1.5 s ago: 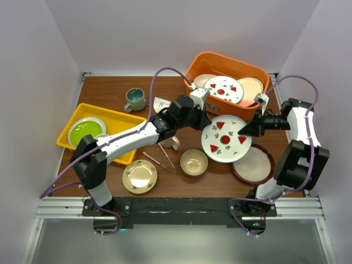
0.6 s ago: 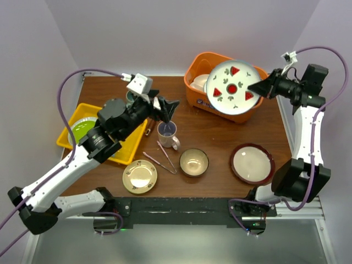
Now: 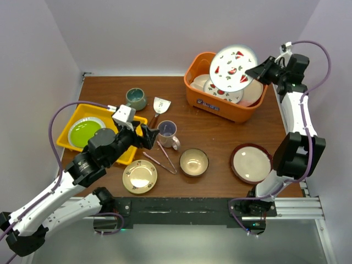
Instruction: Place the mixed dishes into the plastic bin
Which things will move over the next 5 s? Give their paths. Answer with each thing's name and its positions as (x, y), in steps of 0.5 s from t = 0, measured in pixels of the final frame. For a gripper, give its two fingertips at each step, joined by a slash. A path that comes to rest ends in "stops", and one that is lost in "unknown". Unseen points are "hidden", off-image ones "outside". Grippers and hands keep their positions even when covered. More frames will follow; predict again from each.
white watermelon-pattern plate: (233, 68) (232, 75) (231, 82) (230, 85) (229, 87) (227, 88) stops
robot's left gripper: (140, 122)/(158, 129) (136, 129)/(155, 135) (136, 132)/(154, 137) (136, 138)/(154, 143) (134, 148)/(152, 153) (134, 154)/(152, 158) (140, 156)/(156, 161) (160, 149)/(173, 154) (176, 152)/(187, 161) (180, 151)/(191, 160) (180, 152)/(191, 160)
robot's right gripper: (247, 72)/(248, 72) (246, 77)/(246, 78) (241, 86)/(242, 88) (239, 86)/(245, 92) (240, 85)/(250, 91) (243, 84)/(255, 88) (242, 90)/(255, 90) (236, 121)/(245, 108) (244, 147)/(252, 135) (261, 154)/(272, 148) (264, 160)/(275, 155)

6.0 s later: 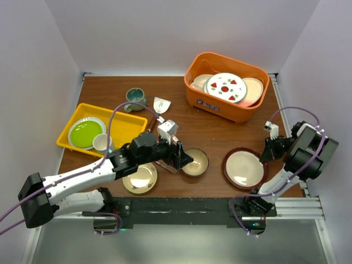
cream plate with dark red rim: (245, 168) (241, 170) (244, 159) (244, 153) (242, 149) (237, 147) (234, 144) (232, 142) (230, 138) (229, 122) (229, 106)
robot's left gripper: (182, 150)/(193, 159) (184, 148)/(196, 156) (192, 141)/(204, 151) (203, 135)/(214, 147) (209, 132)/(220, 144) (214, 136)/(221, 143) (216, 138)/(216, 138) (211, 137)/(211, 137) (211, 133)/(212, 133) (207, 125)/(208, 125) (174, 85)/(189, 94)
robot's right gripper: (261, 160)/(261, 160) (256, 159)/(256, 159) (261, 145)/(261, 144) (261, 141)/(261, 141) (260, 136)/(260, 136) (254, 134)/(254, 134) (252, 133)/(252, 133) (245, 134)/(247, 131) (241, 135)/(244, 132) (240, 129)/(241, 128) (243, 112)/(244, 111)

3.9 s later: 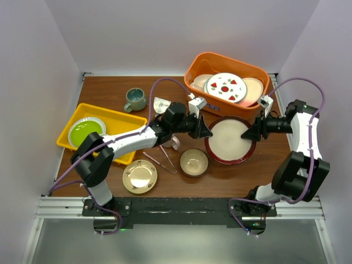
cream plate with dark red rim: (230, 140) (230, 124) (229, 108) (228, 92) (228, 71) (230, 72) (229, 78) (228, 82) (228, 83) (228, 85) (224, 87)
robot's left gripper: (211, 133)/(212, 133) (208, 125)/(208, 126) (176, 86)/(191, 95) (154, 99)/(171, 108) (145, 115)/(162, 124) (144, 126)/(160, 133) (143, 128)/(159, 135) (142, 129)/(158, 135) (142, 130)/(158, 136) (142, 133)/(158, 138) (141, 134)/(159, 137)
robot's right gripper: (241, 135)/(244, 132) (240, 130)/(241, 129) (243, 113)/(244, 112) (242, 93)/(243, 93) (239, 70)/(240, 71) (240, 76)/(242, 78) (236, 84)/(238, 86) (236, 82)/(239, 85) (237, 86)/(242, 91) (239, 85)/(247, 90) (243, 76)/(255, 79)

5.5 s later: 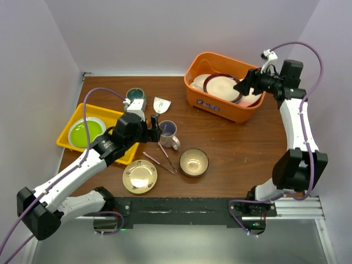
pale pink mug with purple interior: (168, 134) (168, 134) (168, 134) (168, 134) (169, 135) (175, 126) (181, 123) (186, 118) stops
robot's left gripper: (142, 130)/(161, 131) (147, 125)/(164, 126) (152, 127)/(162, 127) (156, 129)/(160, 130) (160, 129)/(161, 129) (165, 119)/(166, 119) (172, 118)/(174, 118) (175, 113)/(176, 113) stops
robot's right gripper: (234, 87)/(244, 84) (226, 107)/(233, 99) (223, 118)/(229, 108) (222, 120)/(229, 110) (222, 121)/(228, 110) (223, 123)/(228, 111) (209, 124)/(214, 108) (196, 131)/(201, 113) (196, 126)/(203, 110) (195, 125)/(200, 114) (195, 124)/(197, 120)

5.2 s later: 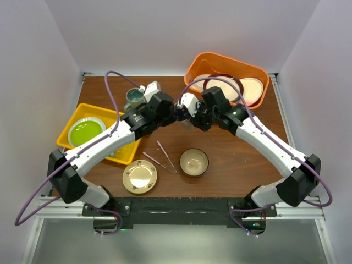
pale pink mug with purple interior: (186, 117) (194, 111) (205, 80) (204, 65) (205, 64) (206, 63) (206, 65) (206, 68) stops
robot's left gripper: (173, 116)/(176, 114) (166, 107)/(179, 100) (147, 112)/(165, 113) (144, 129)/(162, 133) (142, 131)/(160, 134) (143, 132)/(161, 135) (143, 132)/(161, 135) (143, 132)/(161, 135) (143, 132)/(161, 135) (145, 133)/(162, 137) (151, 136)/(167, 142)
robot's right gripper: (195, 124)/(197, 120) (204, 119)/(206, 116) (212, 91)/(215, 88) (207, 76)/(210, 74) (208, 73)/(211, 73) (206, 71)/(210, 71) (205, 72)/(208, 72) (202, 68)/(209, 68) (201, 64)/(212, 64) (201, 58)/(215, 56) (200, 78)/(212, 69)

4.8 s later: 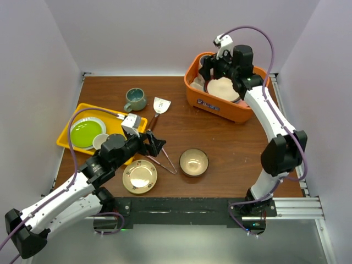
robot's left gripper: (148, 135)/(165, 140) (156, 140)/(171, 146) (164, 149)/(177, 155) (172, 154)/(187, 158) (175, 152)/(188, 156) (163, 127)/(177, 132) (125, 91)/(139, 91) (120, 90)/(130, 91) (125, 94)/(132, 95) (127, 97)/(129, 97) (125, 93)/(126, 93)
robot's right gripper: (200, 71)/(213, 64) (202, 93)/(212, 81) (206, 120)/(213, 105) (212, 135)/(218, 120) (214, 135)/(220, 120) (214, 135)/(220, 120) stops

